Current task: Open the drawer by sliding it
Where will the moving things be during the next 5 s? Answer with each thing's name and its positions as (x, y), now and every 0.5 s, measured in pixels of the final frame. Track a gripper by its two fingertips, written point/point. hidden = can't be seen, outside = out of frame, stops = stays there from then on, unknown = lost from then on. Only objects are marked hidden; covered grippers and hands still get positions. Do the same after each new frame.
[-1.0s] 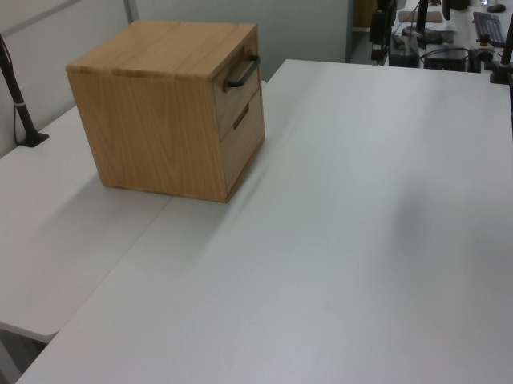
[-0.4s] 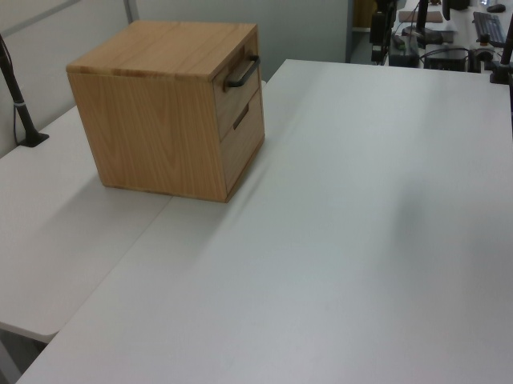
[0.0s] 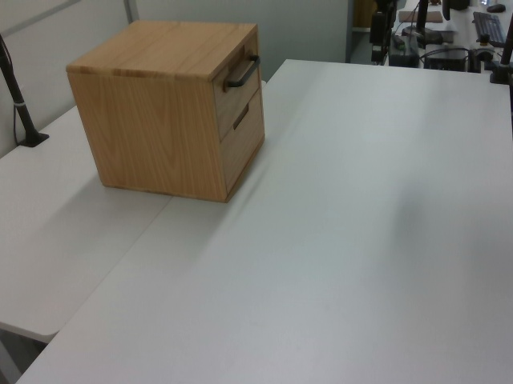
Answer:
wooden drawer with black handle: (197, 83) (197, 83) (197, 83) (197, 83) (197, 83) (197, 83) (197, 83) (197, 83) (201, 84) (235, 88) (273, 92)
gripper: (384, 46)/(376, 61) (384, 47)/(376, 61) (380, 56)/(374, 71) (364, 52)/(346, 63) (328, 54)/(295, 40) (288, 68)/(274, 59) (272, 68)/(261, 57) (259, 71)/(248, 59) (252, 74)/(248, 70) (299, 79)/(294, 77) (343, 83)/(338, 82)

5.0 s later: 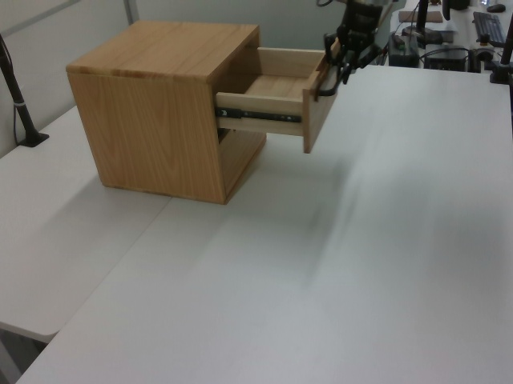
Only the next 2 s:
wooden drawer with black handle: (272, 92) (284, 93) stops
gripper: (341, 83)/(335, 82) (357, 84)/(350, 83) (381, 74)/(346, 72) (407, 40)/(372, 42) (403, 38)/(388, 55)

